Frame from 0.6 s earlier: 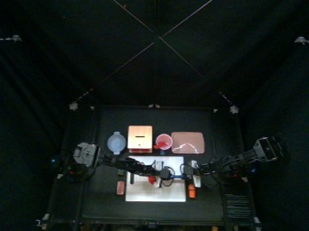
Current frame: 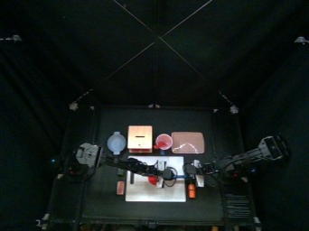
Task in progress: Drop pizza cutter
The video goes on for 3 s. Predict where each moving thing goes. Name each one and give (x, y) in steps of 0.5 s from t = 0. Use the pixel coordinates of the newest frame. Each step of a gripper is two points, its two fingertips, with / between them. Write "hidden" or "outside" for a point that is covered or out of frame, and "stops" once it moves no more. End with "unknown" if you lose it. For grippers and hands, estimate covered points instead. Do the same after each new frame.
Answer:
pizza cutter with blue handle: (170, 177) (172, 177) (172, 177) (171, 177) (174, 175) (180, 170) (185, 165)
robot's left gripper: (174, 174)/(173, 180) (174, 173)/(173, 179) (174, 171)/(172, 179) (174, 166)/(173, 178) (166, 165)/(165, 177) (157, 162)/(157, 174) (155, 164)/(154, 176)
robot's right gripper: (186, 182)/(186, 179) (187, 181)/(186, 178) (186, 181)/(185, 178) (185, 180)/(184, 178) (184, 173)/(184, 171) (189, 172)/(191, 171) (188, 176)/(191, 176)

